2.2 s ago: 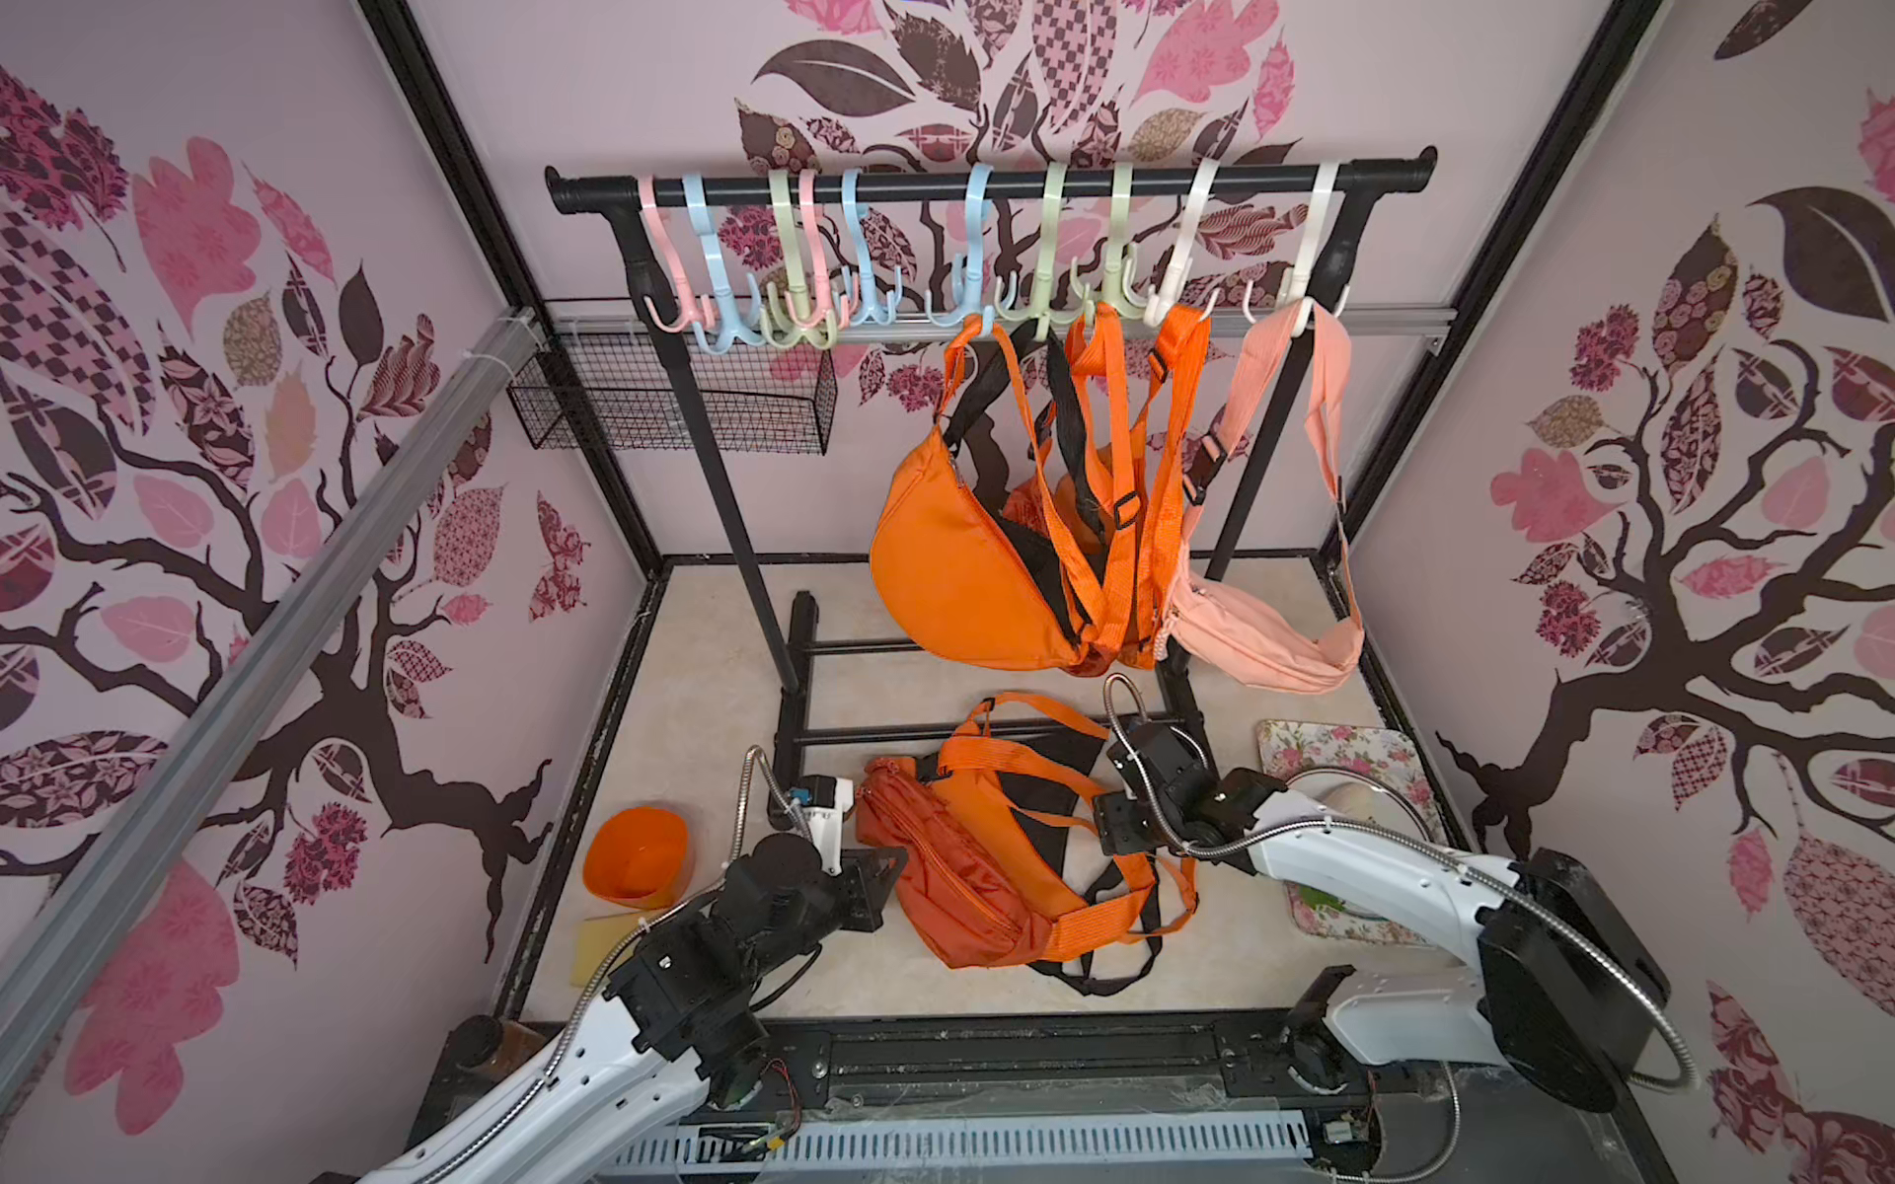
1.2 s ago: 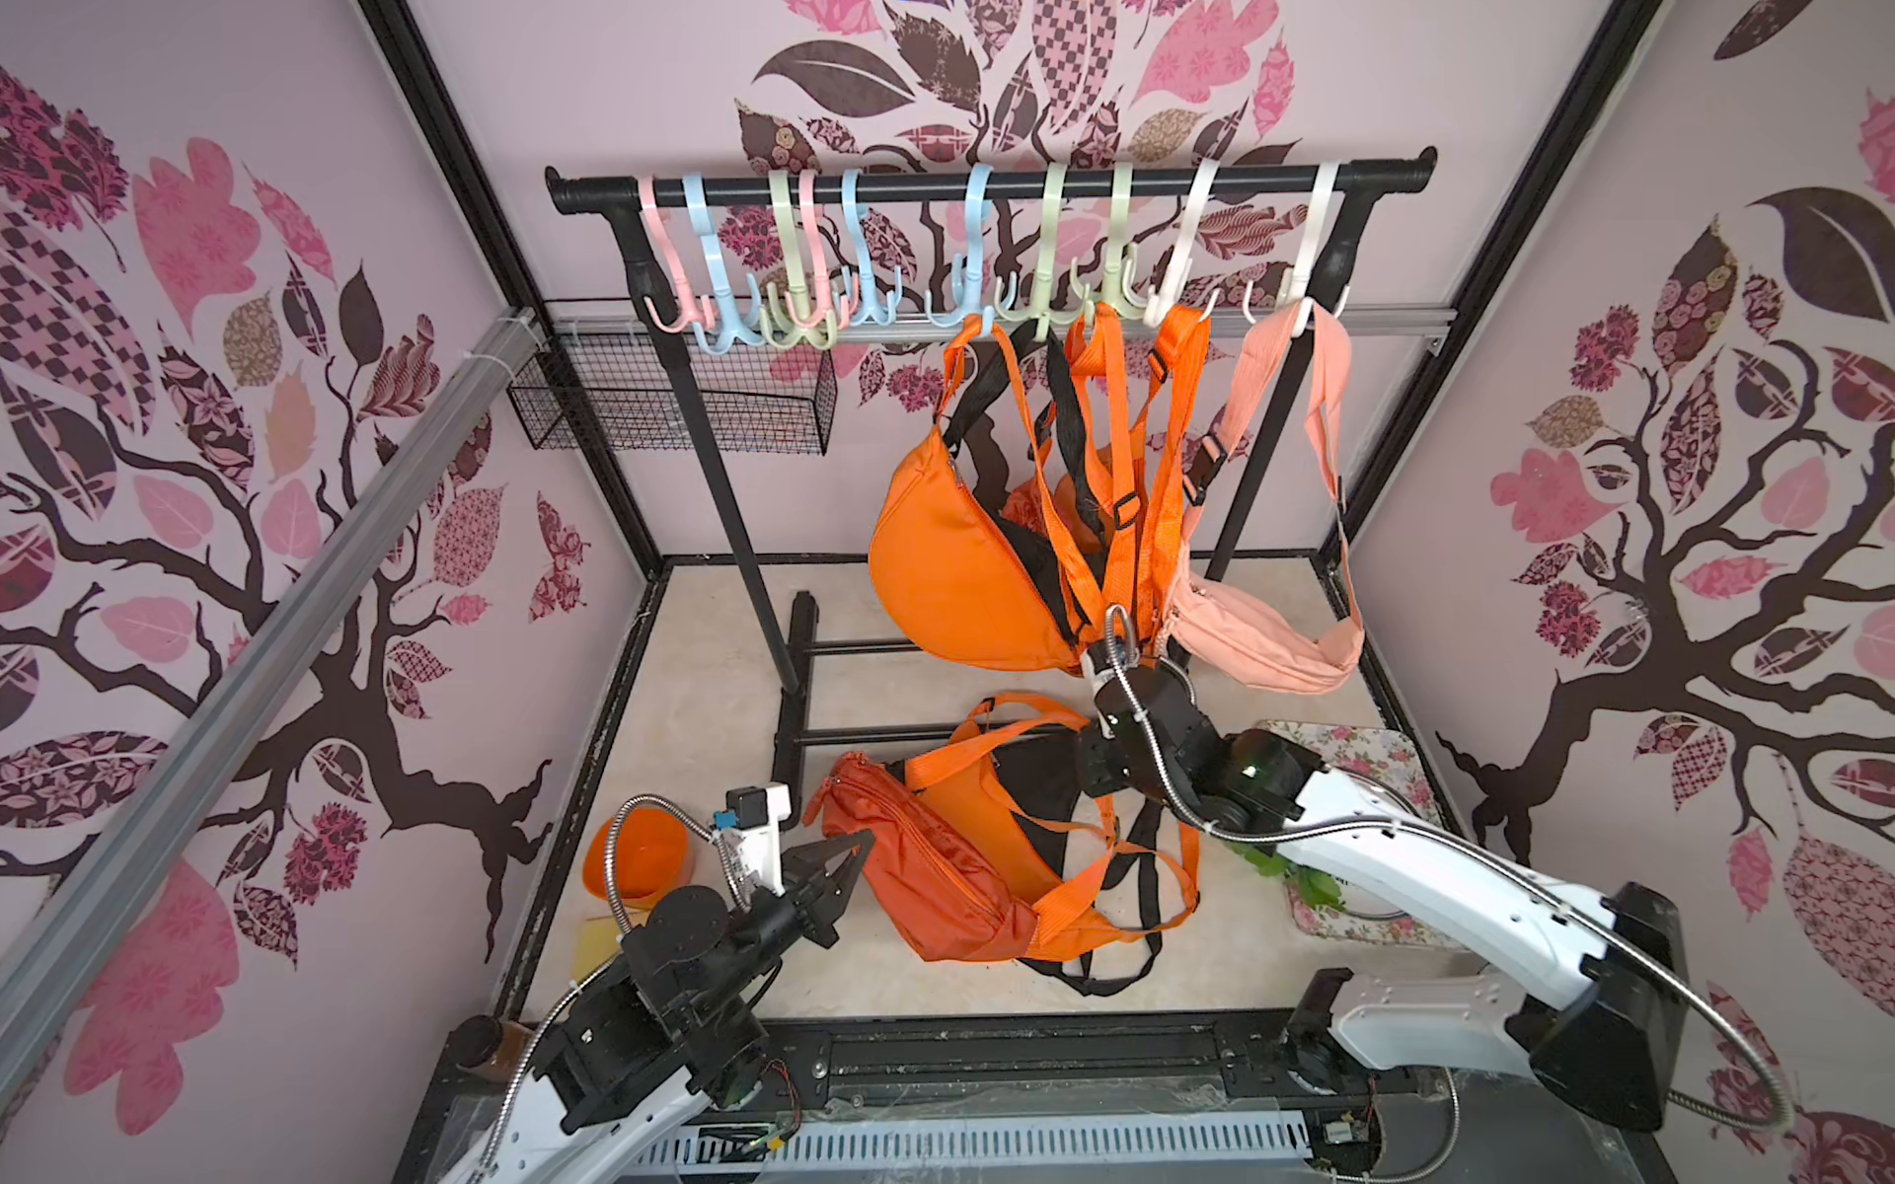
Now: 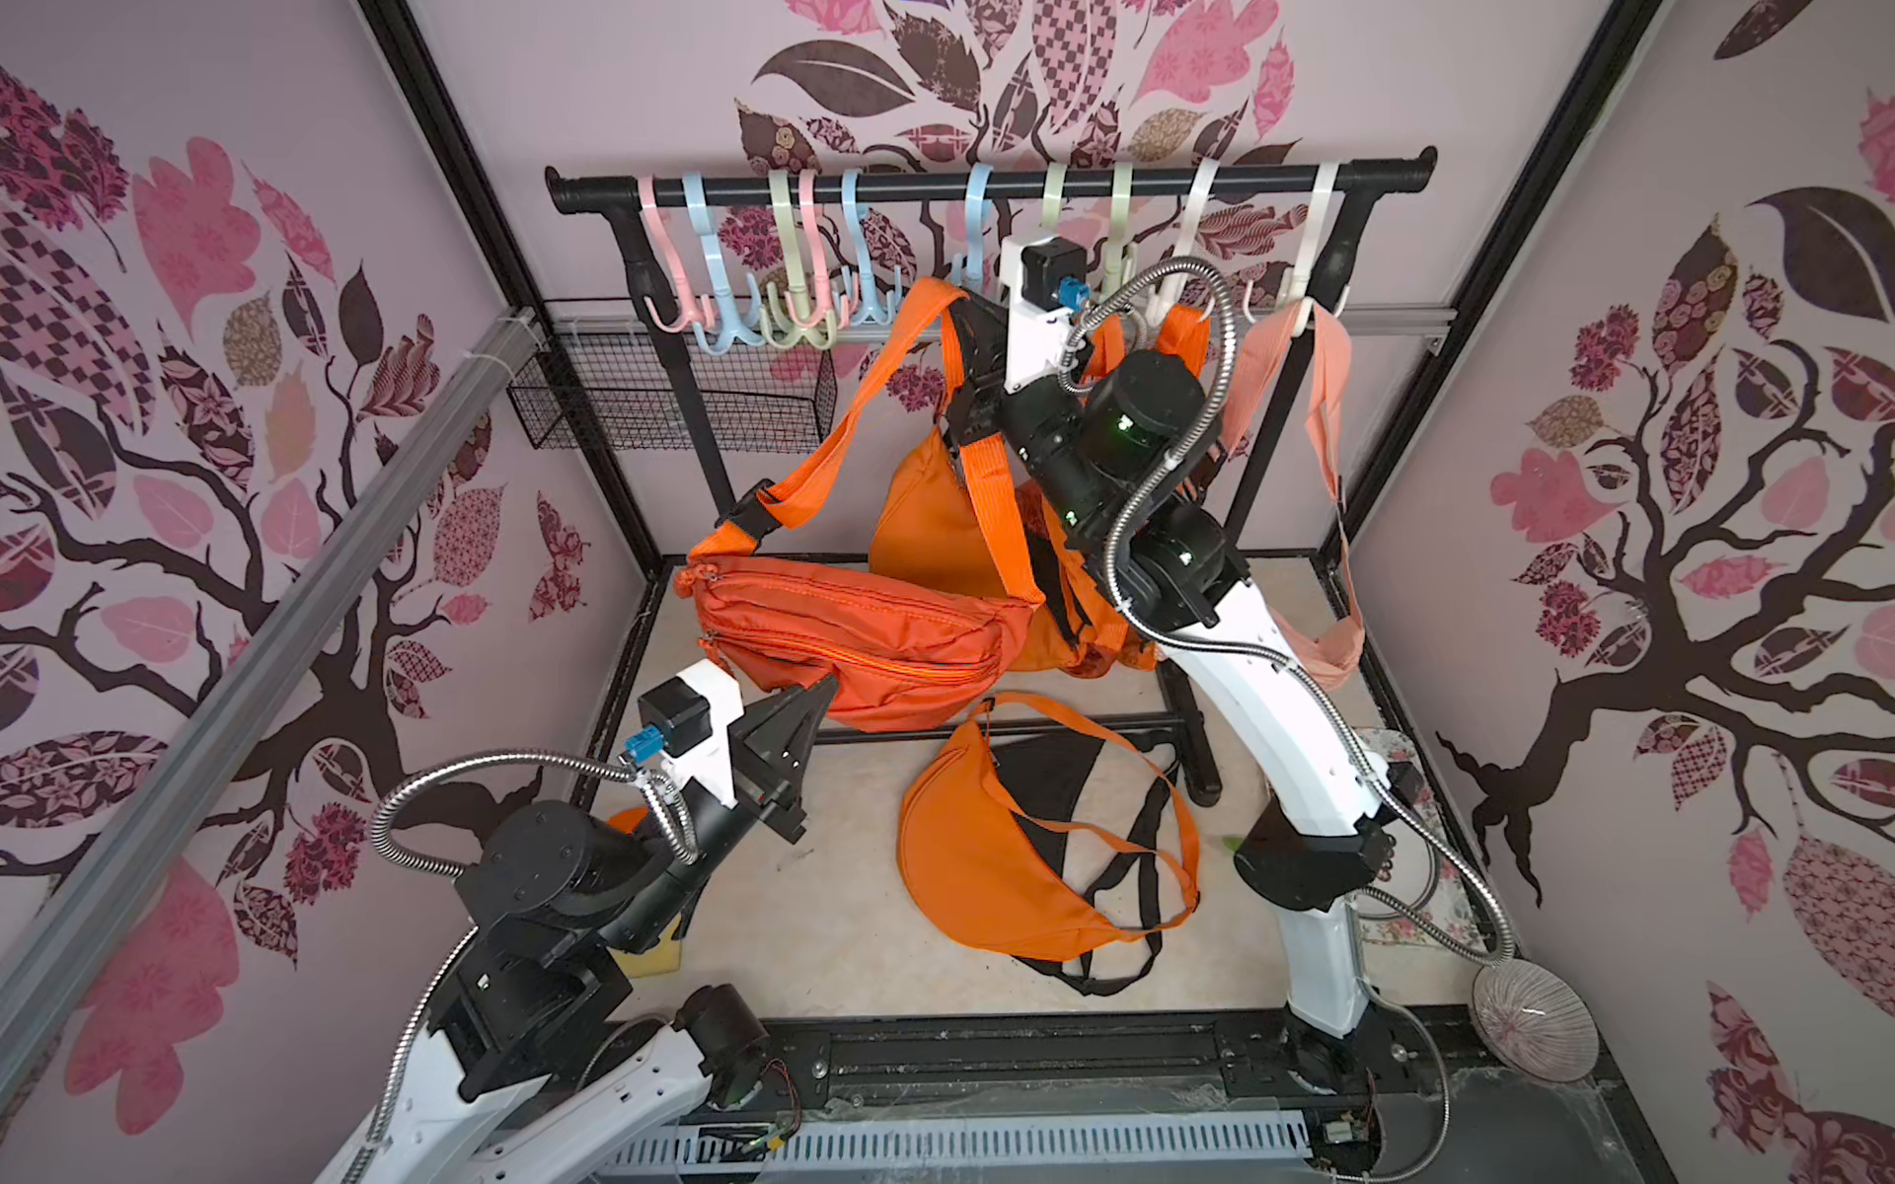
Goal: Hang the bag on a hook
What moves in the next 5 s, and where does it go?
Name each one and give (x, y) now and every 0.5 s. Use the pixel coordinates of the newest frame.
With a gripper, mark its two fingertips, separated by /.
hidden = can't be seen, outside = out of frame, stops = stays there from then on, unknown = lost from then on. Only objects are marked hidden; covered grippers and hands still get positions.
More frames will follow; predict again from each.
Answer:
dark orange waist bag: (859, 625) (854, 608) (867, 594) (874, 581) (879, 545) (898, 543) (953, 556) (916, 550) (915, 561) (932, 577) (922, 566)
robot's left gripper: (835, 679)/(836, 679) (858, 651)/(858, 651) (892, 614)/(892, 614) (906, 596)/(906, 596) (899, 591)/(900, 591) (905, 596)/(905, 597) (911, 616)/(926, 622) (849, 647)/(893, 656) (776, 711)/(818, 698) (748, 760)/(782, 737) (753, 752)/(784, 730)
robot's right gripper: (953, 289)/(954, 288) (914, 283)/(915, 282) (916, 286)/(917, 285) (888, 336)/(890, 335) (877, 424)/(878, 423) (931, 448)/(932, 447) (1051, 460)/(1053, 460) (1100, 574)/(1154, 554) (1197, 721)/(1254, 732) (1186, 732)/(1234, 744) (1174, 684)/(1220, 696)

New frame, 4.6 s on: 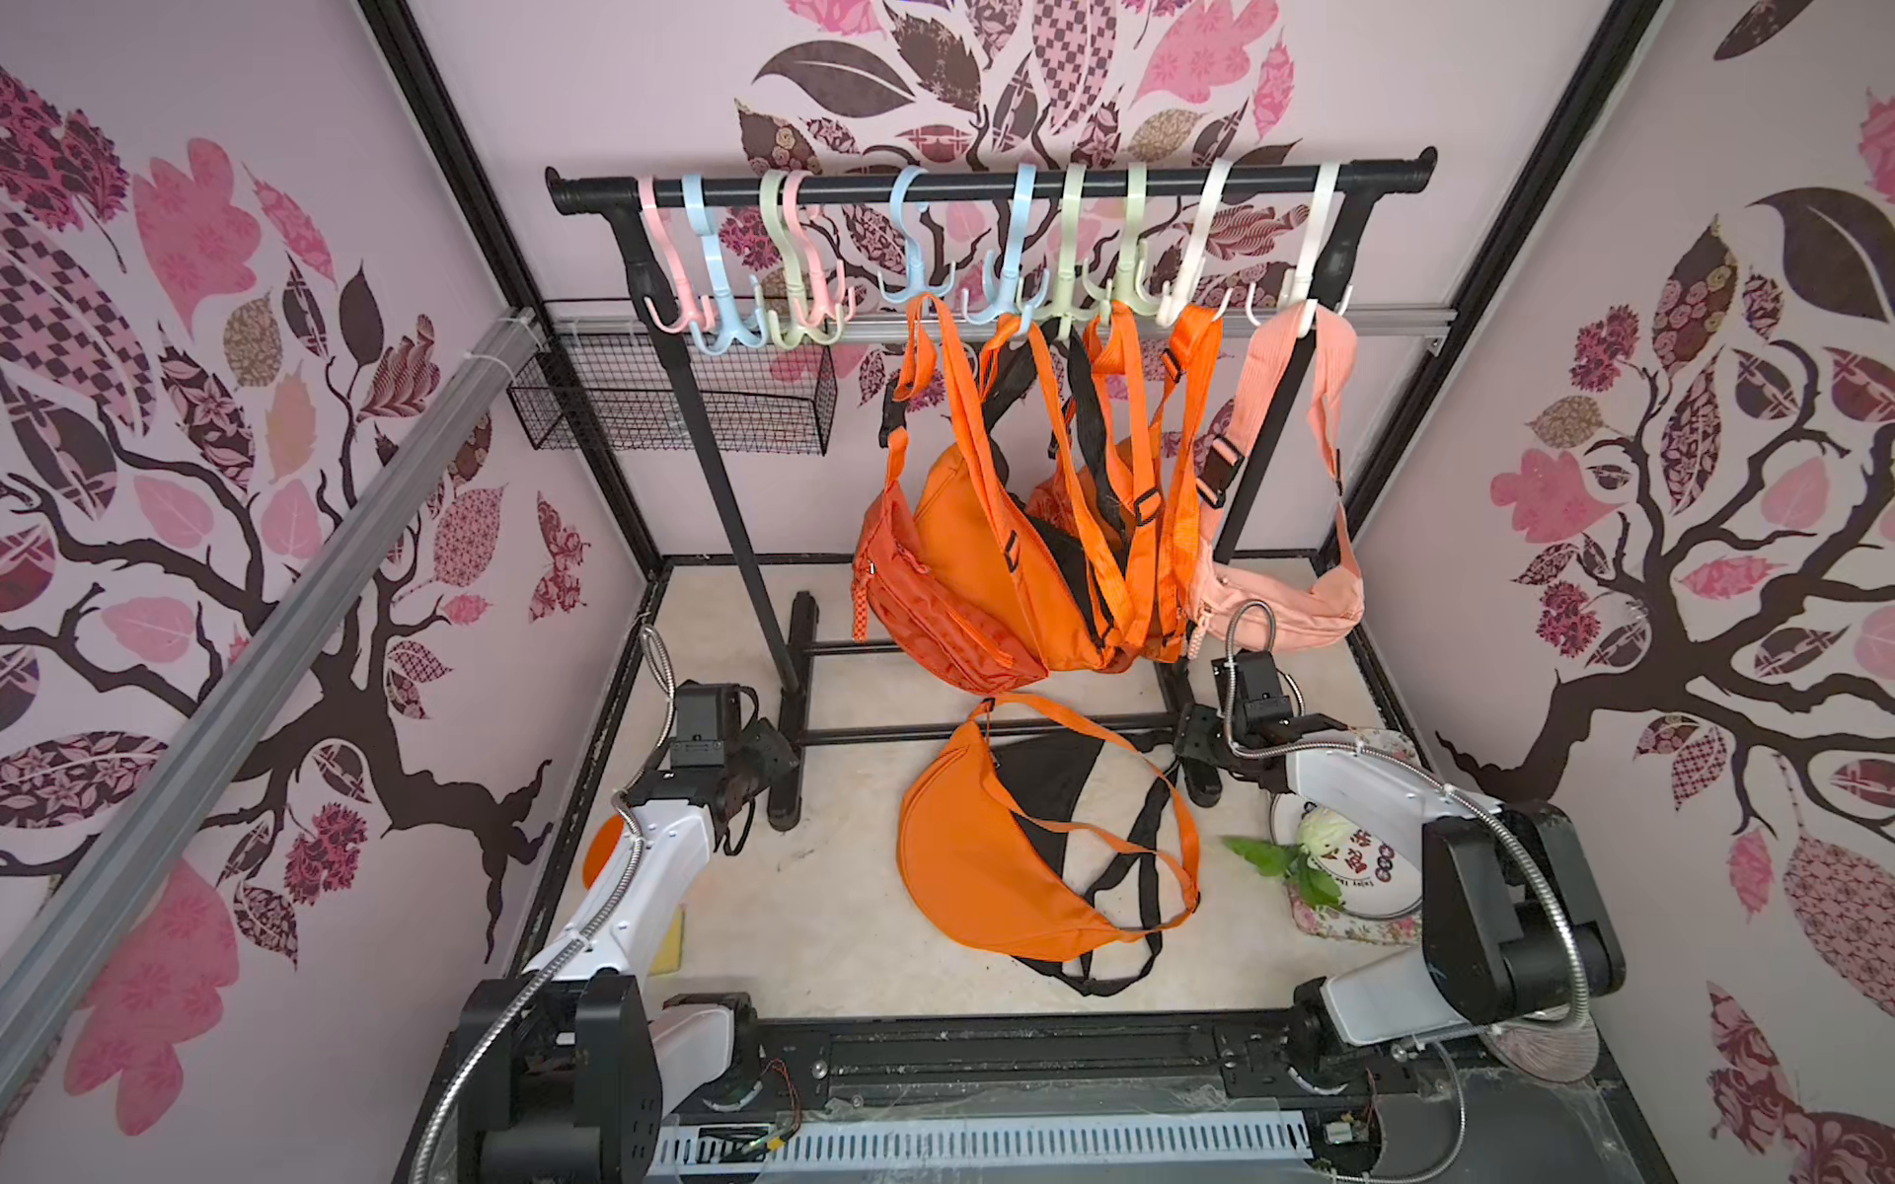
black rack with hooks: (992, 491) (992, 491) (991, 487) (1001, 493) (1013, 500) (1027, 515) stops
robot's left gripper: (748, 761)/(781, 737) (756, 741)/(787, 719) (772, 725)/(799, 707) (776, 726)/(799, 712) (787, 732)/(809, 720) (790, 742)/(813, 731) (798, 715)/(832, 696) (857, 827)/(898, 814) (878, 885)/(917, 872) (891, 887)/(922, 874) (898, 881)/(927, 868)
robot's right gripper: (1180, 727)/(1228, 740) (1172, 674)/(1216, 685) (1166, 676)/(1196, 684) (1173, 687)/(1197, 693) (1189, 715)/(1213, 722) (1195, 730)/(1227, 741) (1203, 720)/(1260, 743) (1146, 804)/(1209, 813) (1143, 844)/(1199, 850) (1113, 881)/(1150, 876) (1118, 899)/(1148, 892)

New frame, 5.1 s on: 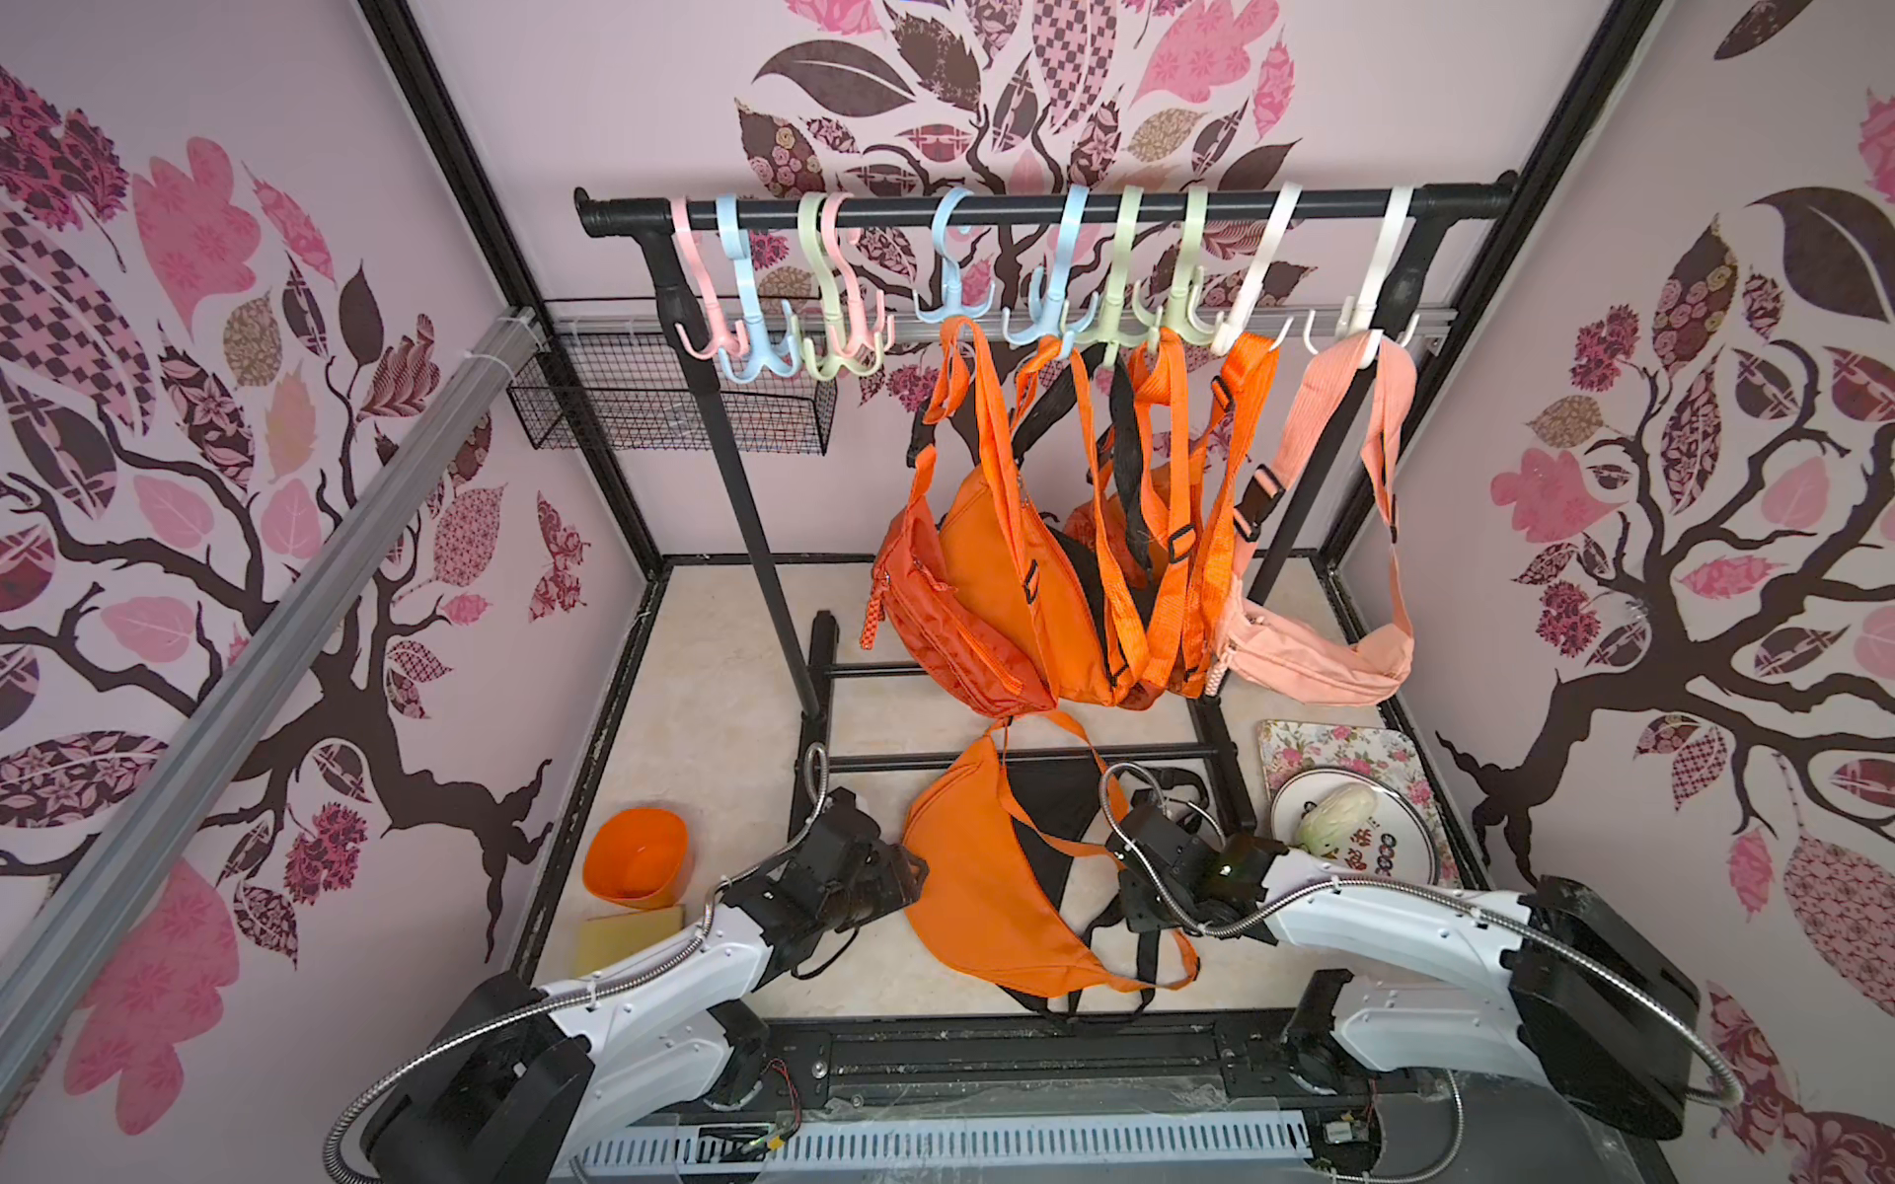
orange crescent bag: (1001, 879) (1001, 875) (1001, 870) (956, 850) (911, 843) (874, 808) (832, 764) (759, 690) (718, 644) (680, 607) (636, 580)
robot's left gripper: (898, 881)/(926, 868) (900, 877)/(923, 867) (910, 870)/(910, 870) (868, 855)/(869, 855) (818, 845)/(818, 845) (772, 828)/(772, 828) (717, 809)/(718, 809) (661, 789)/(661, 789) (648, 749)/(648, 749) (665, 704)/(665, 704) (597, 689)/(598, 689)
robot's right gripper: (1126, 896)/(1149, 891) (1146, 874)/(1147, 874) (1128, 839)/(1130, 839) (1136, 822)/(1137, 821) (1097, 769)/(1099, 768) (1088, 712)/(1090, 711) (1074, 589)/(1076, 588) (968, 396)/(970, 395) (909, 346)/(911, 345) (917, 326)/(918, 325) (898, 324)/(900, 323)

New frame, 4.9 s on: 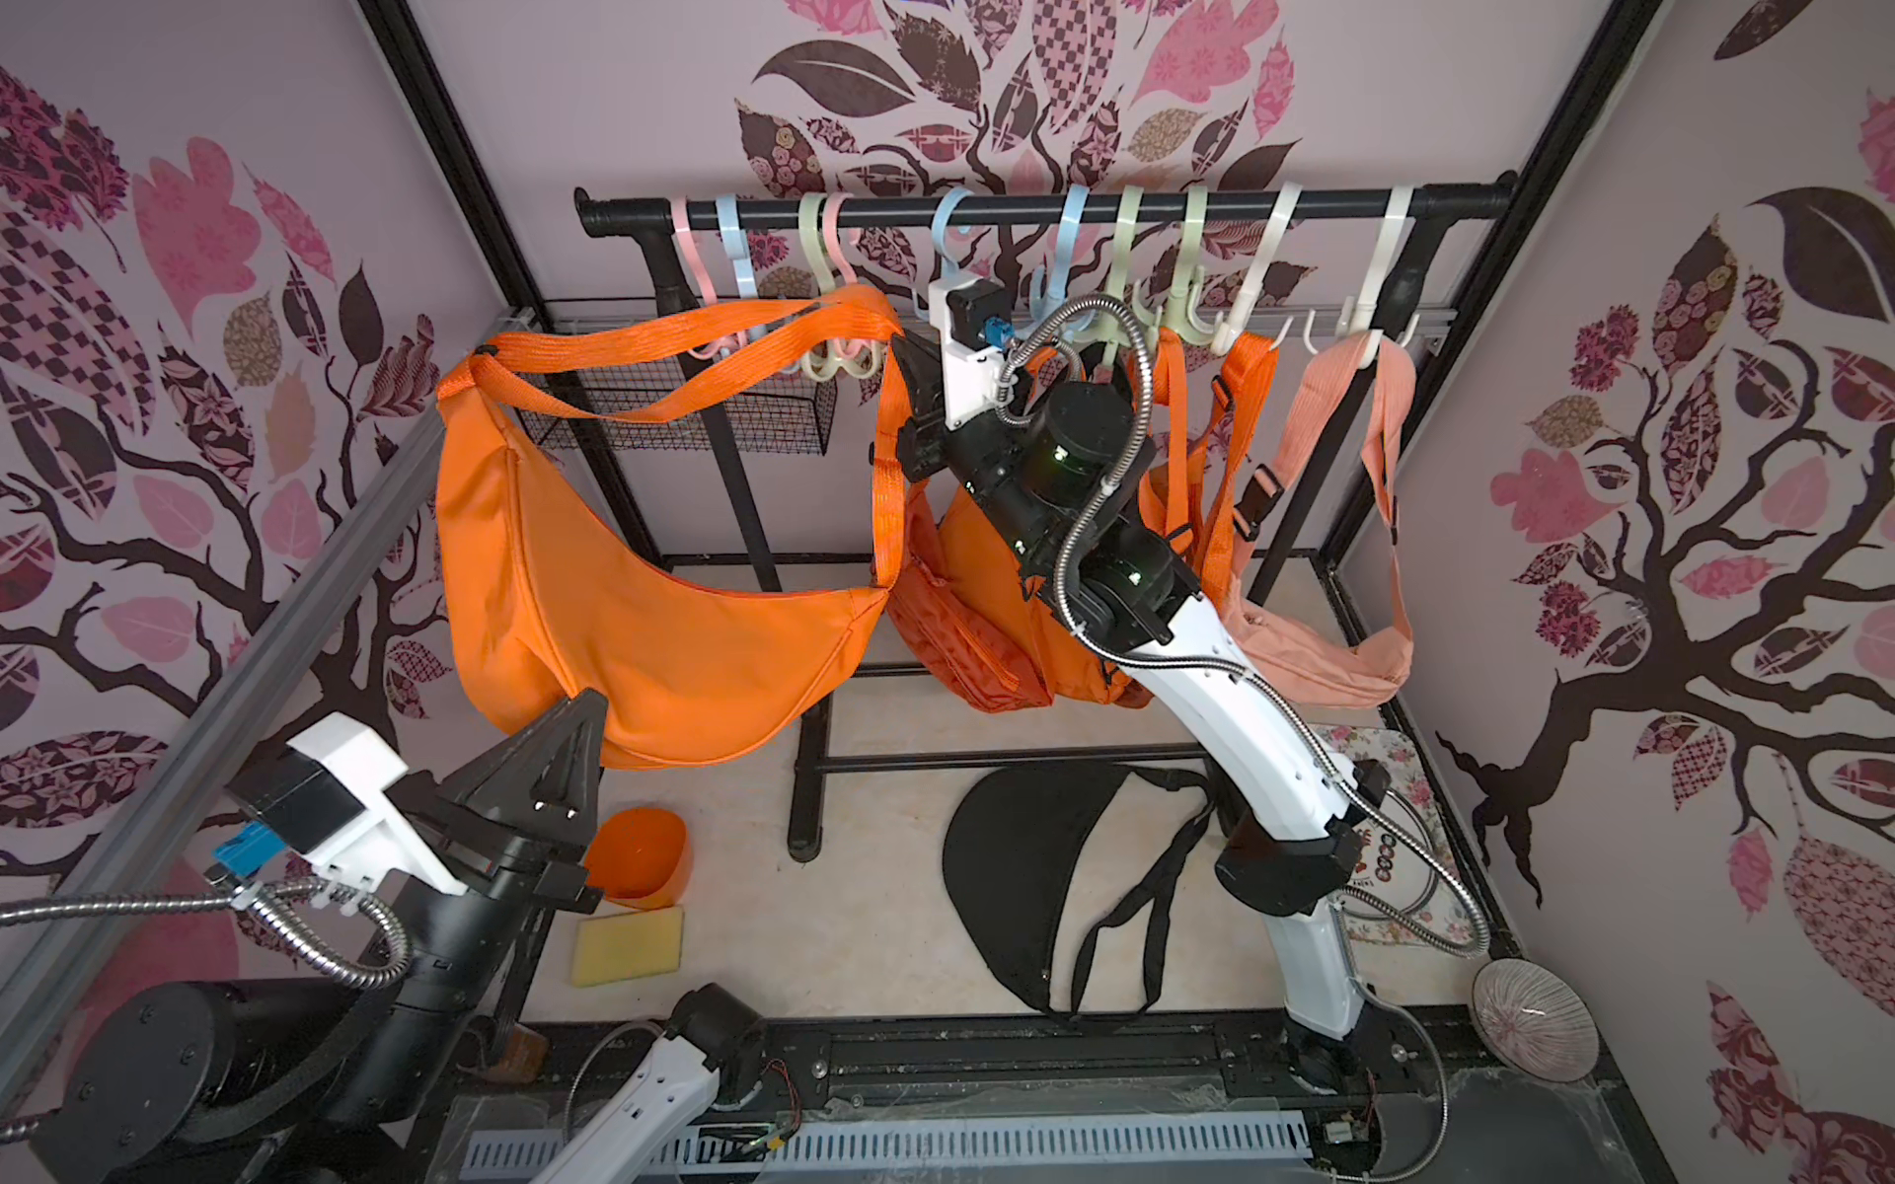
orange crescent bag: (628, 586) (669, 556) (672, 546) (718, 601) (765, 636) (811, 657) (834, 639) stops
robot's left gripper: (602, 693)/(603, 693) (664, 642)/(665, 642) (660, 617)/(661, 618) (700, 683)/(701, 683) (753, 736)/(753, 737) (786, 751)/(787, 751) (798, 752)/(818, 758) (812, 749)/(843, 759) (880, 786)/(913, 800) (921, 861)/(958, 871) (914, 854)/(954, 855)
robot's right gripper: (896, 330)/(898, 329) (900, 321)/(902, 320) (898, 326)/(899, 326) (883, 373)/(884, 372) (893, 450)/(894, 449) (942, 438)/(943, 438) (943, 472)/(980, 458) (998, 523)/(1062, 499) (1087, 691)/(1150, 679) (1142, 797)/(1207, 806) (1159, 836)/(1221, 859)

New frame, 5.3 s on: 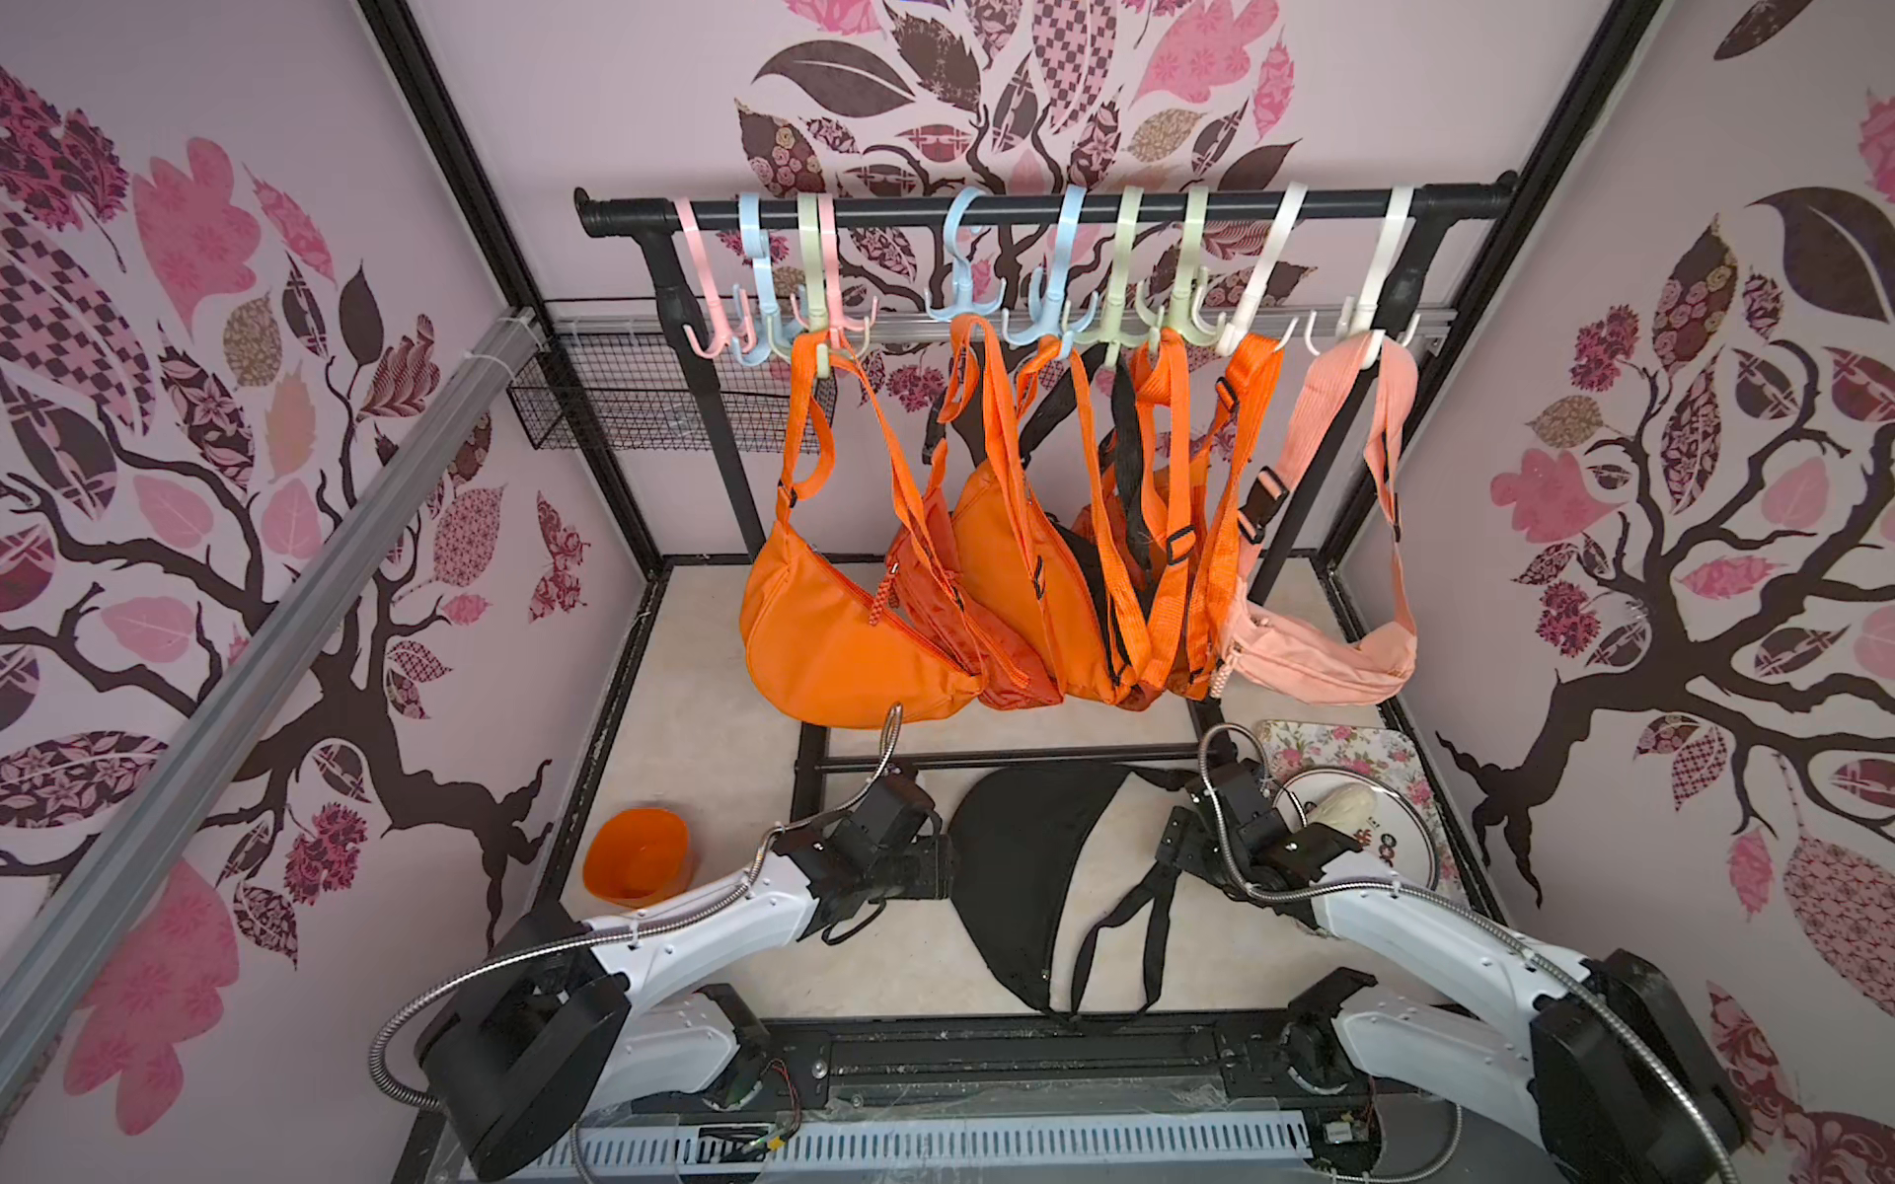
black crescent bag: (1039, 873) (1039, 873) (1039, 873) (1009, 856) (946, 779) (748, 640) (765, 578) (814, 569) (864, 563) (881, 578) (919, 569)
robot's left gripper: (918, 862)/(958, 863) (932, 863)/(971, 863) (957, 861)/(957, 861) (931, 836)/(931, 836) (860, 814)/(860, 814) (655, 760)/(655, 761) (700, 685)/(701, 685) (750, 647)/(751, 647) (841, 635)/(842, 635) (858, 646)/(859, 646) (855, 659)/(856, 659)
robot's right gripper: (1164, 834)/(1226, 859) (1162, 820)/(1215, 843) (1176, 830)/(1177, 830) (1173, 765)/(1174, 765) (1163, 637)/(1164, 636) (1070, 411)/(1071, 410) (1052, 310)/(1054, 309) (1062, 308)/(1064, 307) (1098, 333)/(1100, 333) (1103, 364)/(1104, 364) (1220, 328)/(1221, 327)

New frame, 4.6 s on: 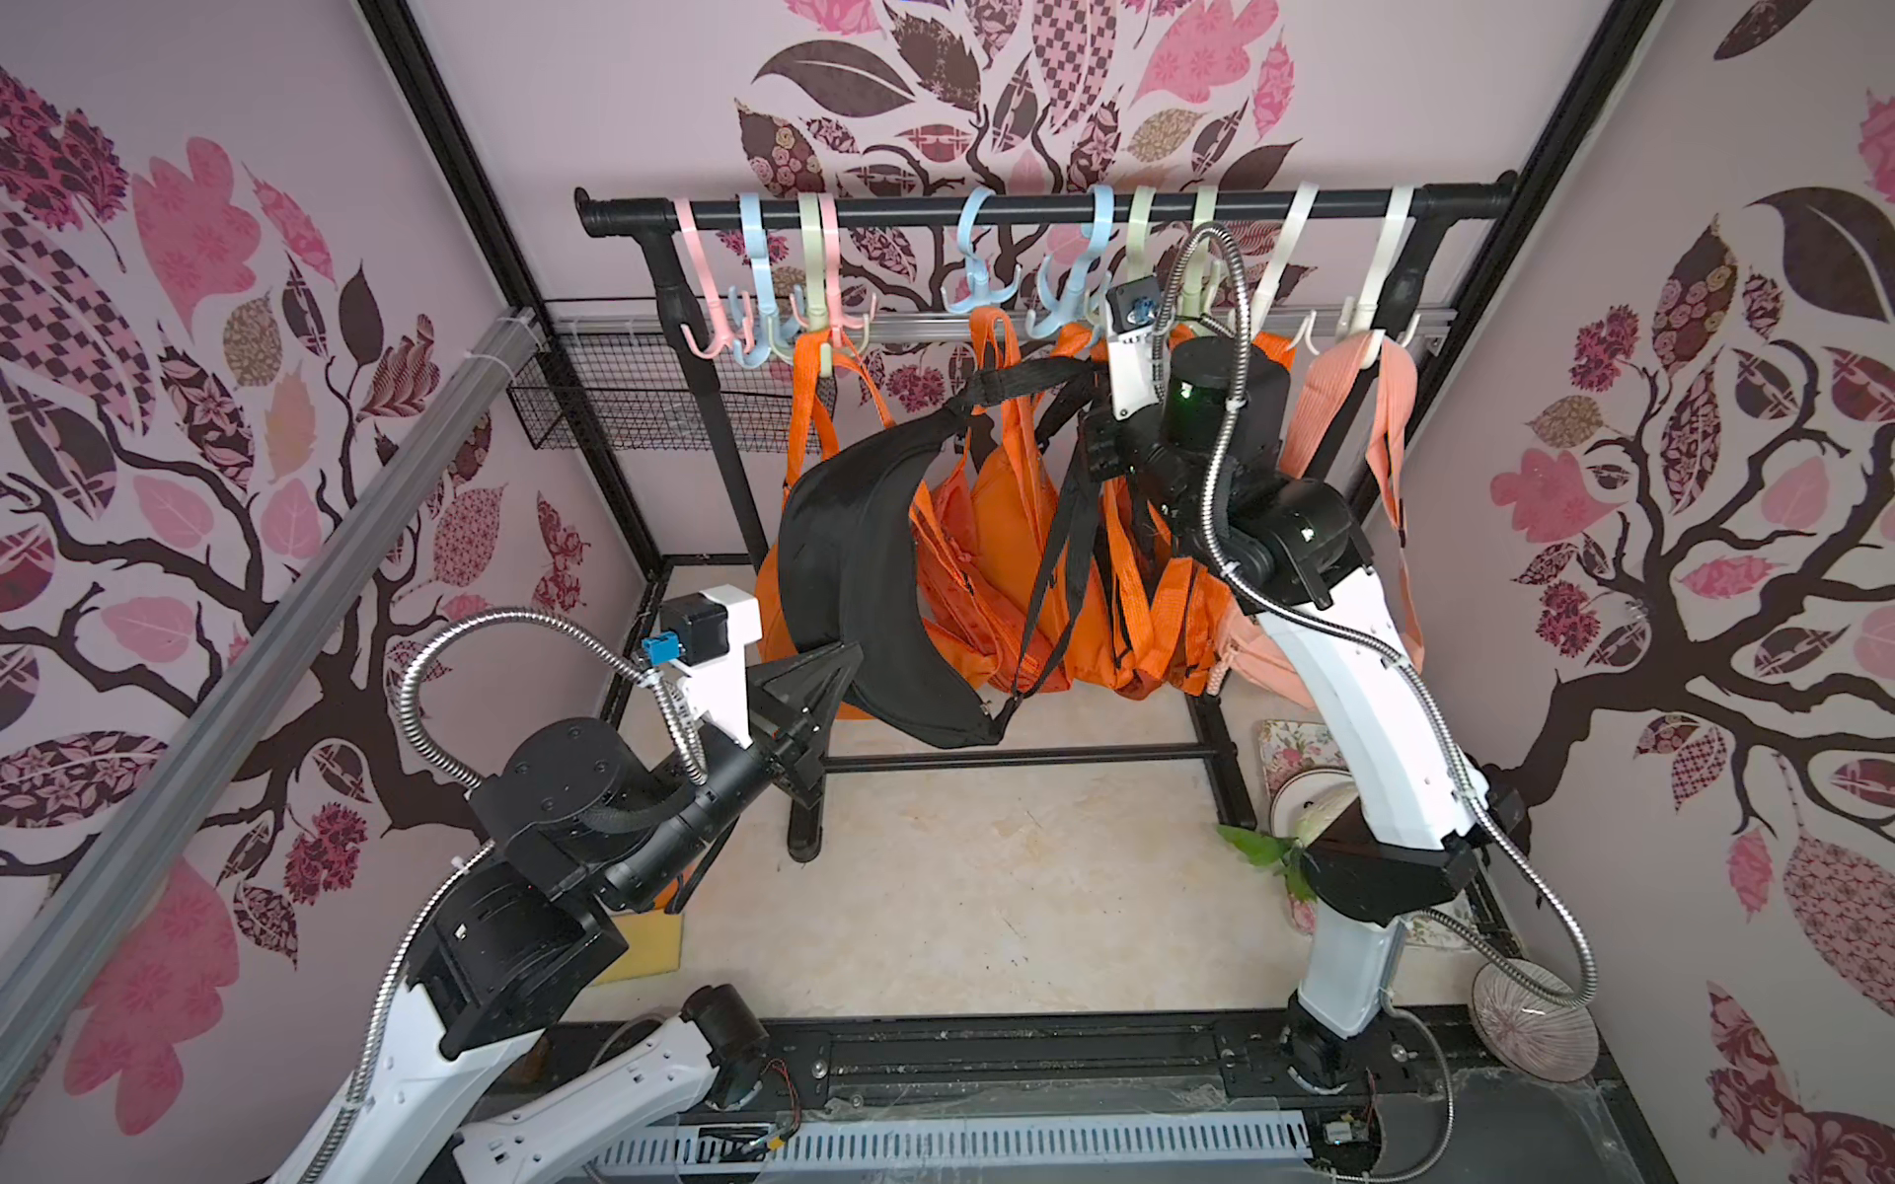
black crescent bag: (882, 580) (925, 567) (956, 563) (970, 573) (984, 582) (1024, 591) (1057, 602) stops
robot's left gripper: (860, 649)/(860, 649) (861, 655)/(861, 655) (904, 627)/(905, 627) (905, 619)/(905, 619) (918, 643)/(918, 643) (868, 669)/(929, 693) (684, 714)/(783, 703) (662, 759)/(738, 735) (650, 779)/(726, 748) (672, 754)/(745, 733) (706, 711)/(774, 701)
robot's right gripper: (1103, 369)/(1105, 368) (1245, 301)/(1246, 300) (1183, 296)/(1184, 295) (1179, 289)/(1180, 289) (1161, 358)/(1163, 358) (1127, 433)/(1204, 411) (1199, 681)/(1285, 683) (1237, 767)/(1319, 782) (1270, 727)/(1350, 755) (1219, 703)/(1295, 714) (1221, 703)/(1294, 715)

